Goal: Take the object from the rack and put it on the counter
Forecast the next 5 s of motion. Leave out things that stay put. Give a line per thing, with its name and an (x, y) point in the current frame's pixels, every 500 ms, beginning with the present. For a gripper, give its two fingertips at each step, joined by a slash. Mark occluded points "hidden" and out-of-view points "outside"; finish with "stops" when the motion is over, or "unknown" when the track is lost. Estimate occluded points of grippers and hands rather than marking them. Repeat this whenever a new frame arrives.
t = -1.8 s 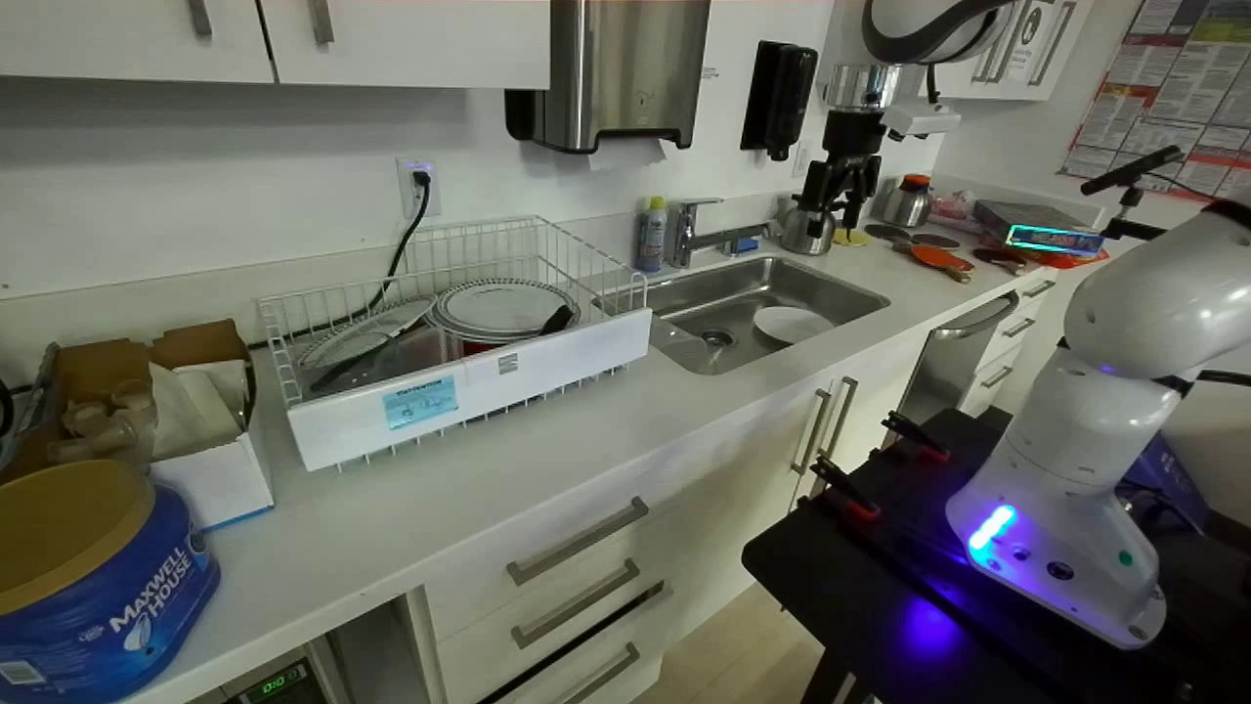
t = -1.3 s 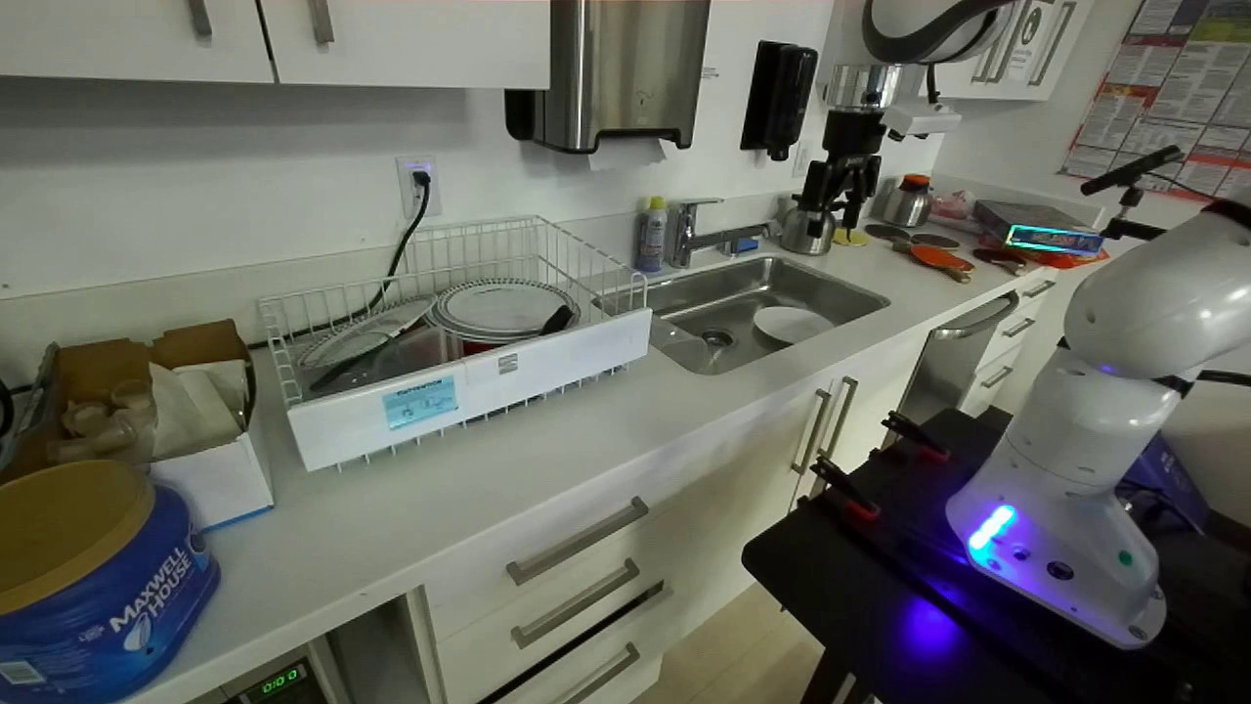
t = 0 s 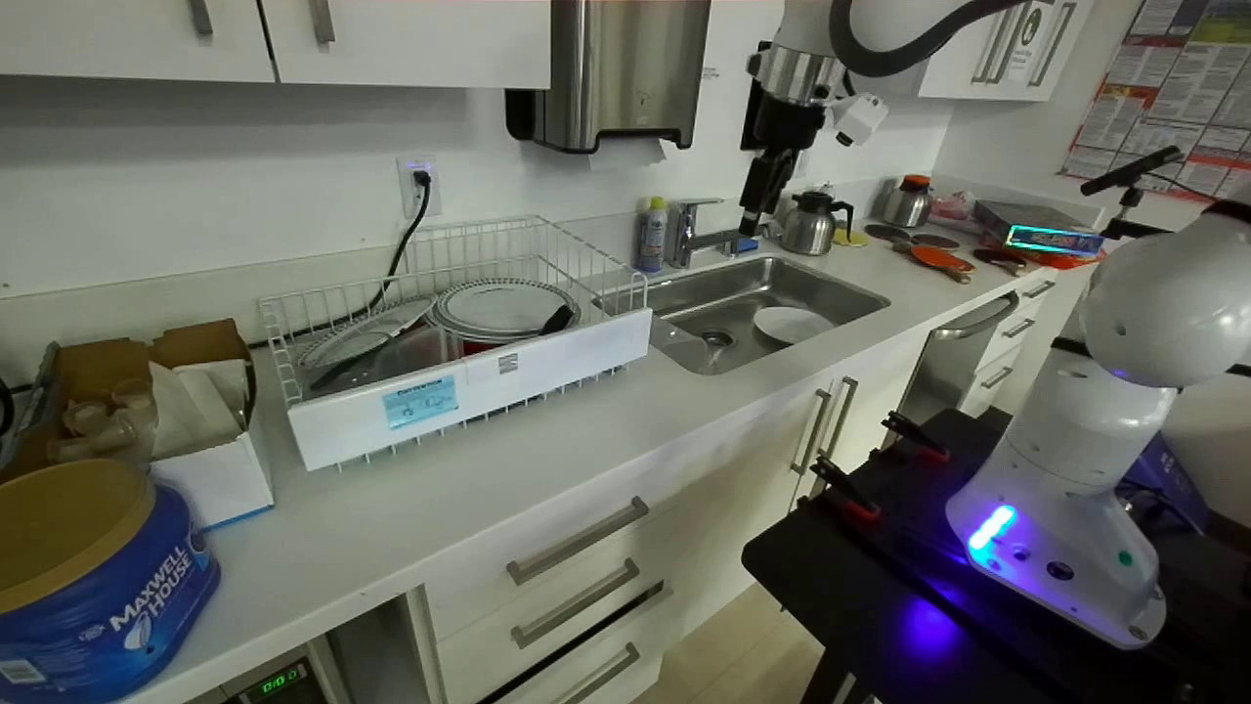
gripper: (764, 212)/(746, 233) (750, 215)/(733, 237) (726, 206)/(723, 238) (642, 201)/(655, 240) (615, 212)/(634, 253) (604, 235)/(632, 276) (581, 283)/(613, 321) (567, 274)/(596, 314) (549, 275)/(576, 314) (541, 289)/(560, 318) (544, 304)/(551, 313)

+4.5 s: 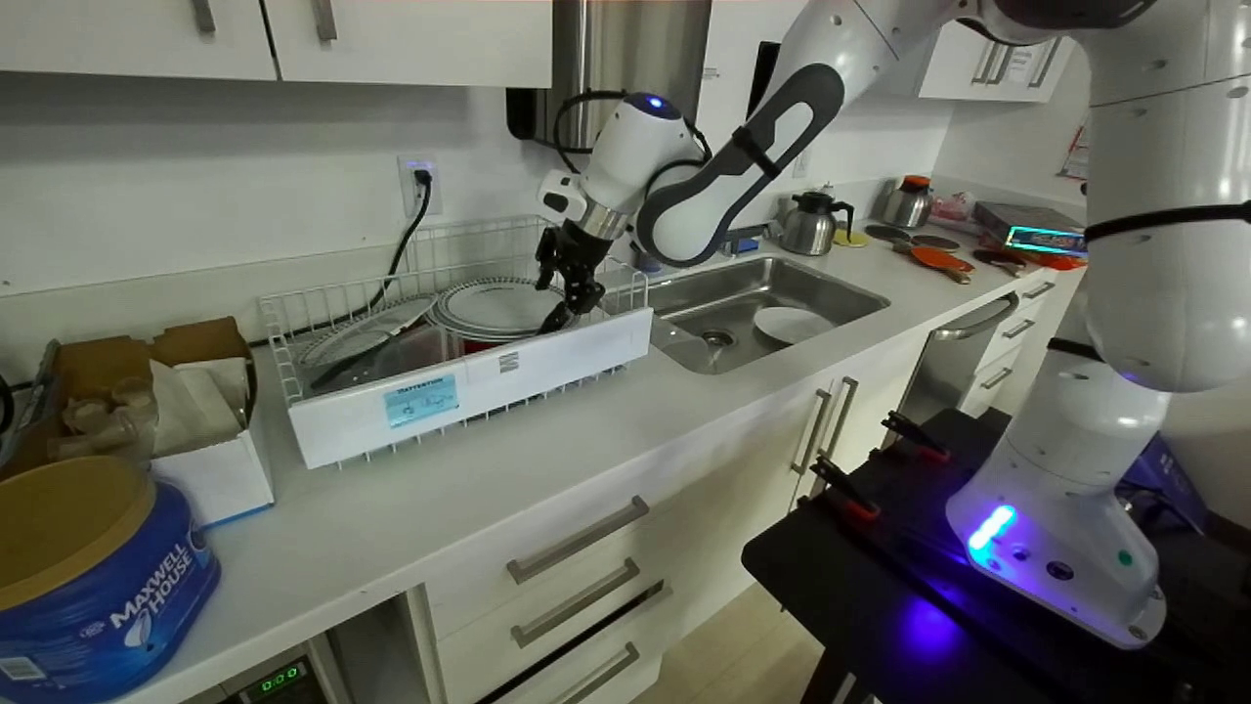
black tongs: (534, 342) (534, 338) (532, 330) (534, 289) (556, 289) (585, 316) (606, 346) (613, 365) (610, 379) (602, 392) (572, 407)
gripper: (541, 288)/(561, 318) (544, 304)/(551, 313) (542, 295)/(548, 305) (541, 254)/(546, 265) (580, 239)/(585, 252) (616, 276)/(622, 289) (631, 304)/(636, 315) (637, 324)/(642, 334) (633, 338)/(638, 347) (621, 356)/(625, 364) (597, 383)/(601, 390)

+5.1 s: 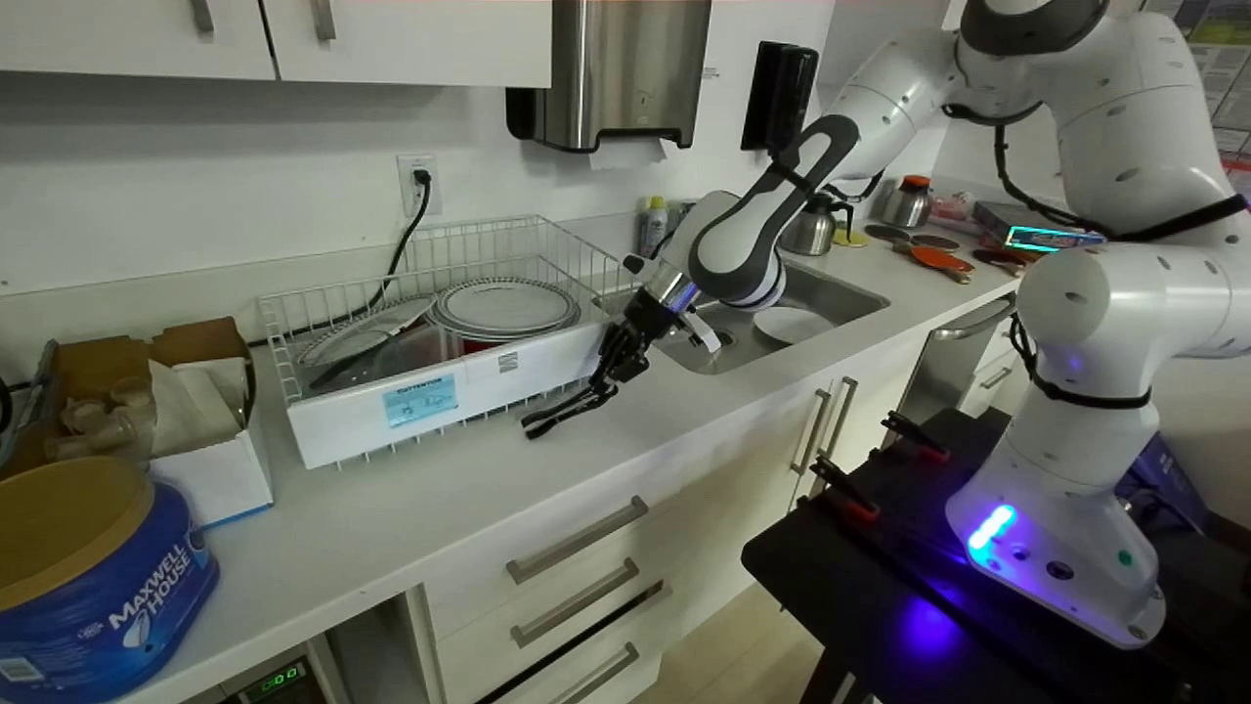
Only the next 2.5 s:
black tongs: (567, 409) (554, 417) (551, 424) (553, 436) stops
gripper: (594, 386)/(598, 393) (585, 397)/(588, 404) (582, 381)/(591, 402) (578, 350)/(593, 383) (591, 302)/(603, 340) (632, 275)/(633, 311)

